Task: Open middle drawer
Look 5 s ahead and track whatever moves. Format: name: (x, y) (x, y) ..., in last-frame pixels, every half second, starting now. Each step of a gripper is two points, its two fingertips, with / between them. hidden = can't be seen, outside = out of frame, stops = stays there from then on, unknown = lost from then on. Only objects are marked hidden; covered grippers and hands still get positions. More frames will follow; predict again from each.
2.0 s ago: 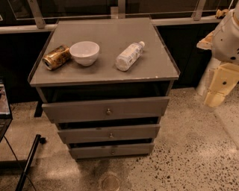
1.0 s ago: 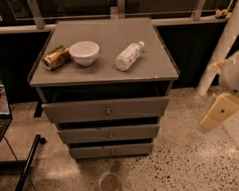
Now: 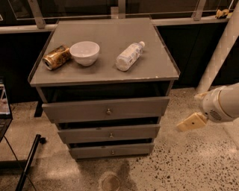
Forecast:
robot gripper: (177, 129)/(195, 97) (179, 119)/(187, 105) (182, 113)/(183, 110) (178, 120)/(179, 117) (168, 137)/(169, 134) (165, 129)/(166, 126) (162, 123)/(164, 121) (162, 125)/(164, 122) (158, 127)/(160, 125) (152, 131)/(154, 129) (150, 132)/(151, 130)

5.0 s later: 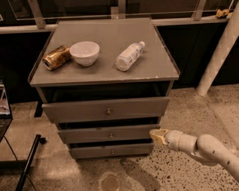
robot gripper: (150, 132)/(151, 130) (147, 131)/(149, 129) (145, 130)/(146, 127) (144, 127)/(145, 125) (144, 123)/(146, 120) (144, 122)/(146, 119) (145, 121)/(146, 119) (143, 122)/(145, 120) (143, 123)/(144, 121) (141, 123)/(143, 121) (140, 123)/(141, 121)

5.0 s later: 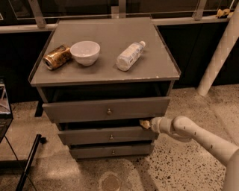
gray drawer with metal knob: (109, 123) (109, 125) (109, 128) (110, 129) (110, 131) (110, 133) (110, 137) (109, 138) (109, 140) (109, 142) (109, 143)
robot gripper: (140, 123)/(141, 121) (140, 125)/(141, 123) (140, 128)/(141, 125) (139, 129)/(140, 126) (139, 131)/(140, 128) (140, 133)/(141, 131) (142, 136)/(143, 133) (144, 139)/(144, 136) (144, 141)/(145, 138) (145, 143)/(145, 141) (145, 145)/(145, 143)

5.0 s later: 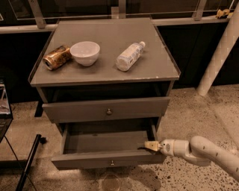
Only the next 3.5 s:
robot gripper: (145, 145)/(145, 143) (145, 145)/(145, 143) (145, 146)/(145, 143) (145, 146)/(145, 143) (145, 146)/(145, 144) (143, 147)/(146, 143) (140, 147)/(151, 141) (139, 148)/(154, 137)

